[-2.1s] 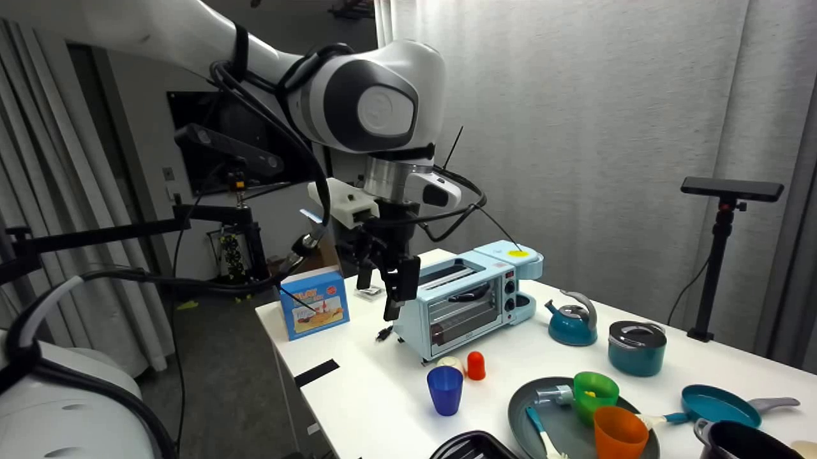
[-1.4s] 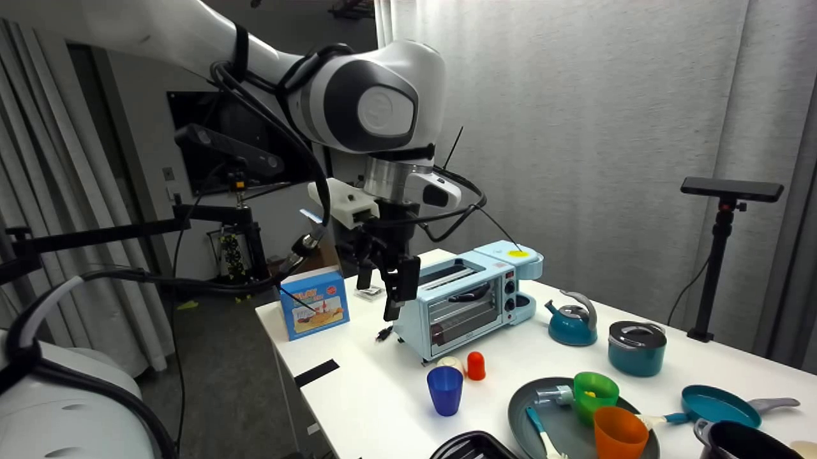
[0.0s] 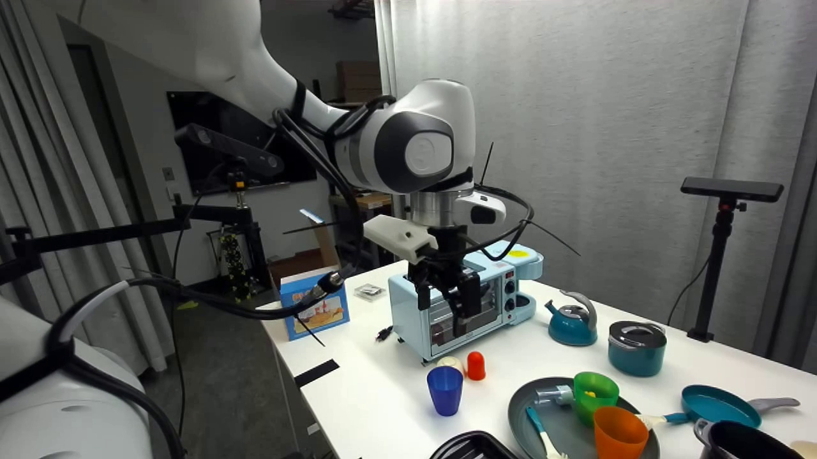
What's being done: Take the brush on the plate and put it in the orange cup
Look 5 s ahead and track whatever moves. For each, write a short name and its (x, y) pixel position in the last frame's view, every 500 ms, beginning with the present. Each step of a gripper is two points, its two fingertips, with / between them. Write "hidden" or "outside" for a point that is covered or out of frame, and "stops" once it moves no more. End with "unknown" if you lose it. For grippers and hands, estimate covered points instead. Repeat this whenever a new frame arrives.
gripper: (459, 333)/(426, 309) (505, 341)/(464, 322) (536, 348)/(486, 335) (554, 356)/(499, 348) (562, 374)/(507, 366) (574, 382)/(520, 375) (584, 390)/(531, 383) (585, 389)/(531, 382) (584, 394)/(530, 386) (585, 408)/(532, 399) (584, 421)/(532, 412)

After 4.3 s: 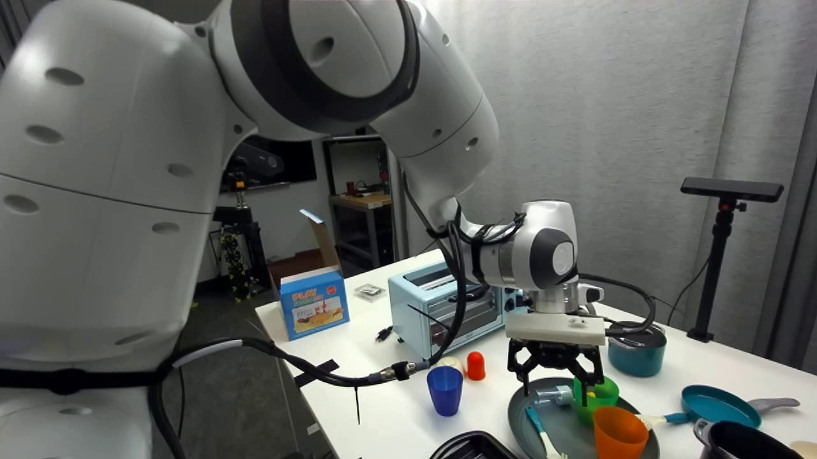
white brush with teal handle: (545, 437) (545, 437) (545, 437) (545, 437) (545, 437) (545, 437) (547, 436) (549, 434) (549, 425) (549, 411) (557, 397)
gripper: (583, 402)/(530, 394) (587, 414)/(534, 405) (579, 426)/(528, 417) (576, 431)/(526, 421) (575, 436)/(526, 425) (573, 441)/(527, 431) (563, 438)/(545, 434) (558, 436)/(550, 435) (551, 426)/(544, 424) (553, 409)/(545, 407) (560, 394)/(553, 393)

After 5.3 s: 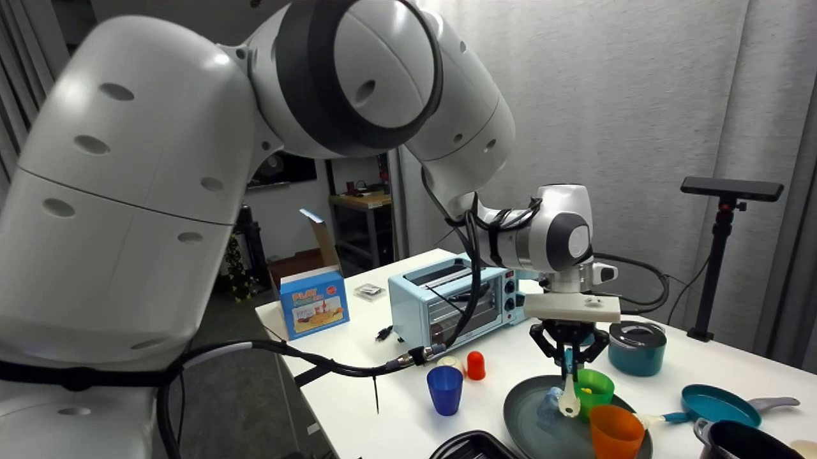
white brush with teal handle: (569, 384) (597, 370) (609, 370) (614, 387) (619, 407) (613, 408) (611, 415) stops
gripper: (575, 380)/(567, 379) (604, 363)/(595, 362) (618, 358)/(609, 357) (626, 379)/(618, 377) (626, 389)/(617, 387) (616, 396)/(607, 394) (615, 405)/(578, 398) (598, 406)/(549, 398) (602, 393)/(555, 388) stops

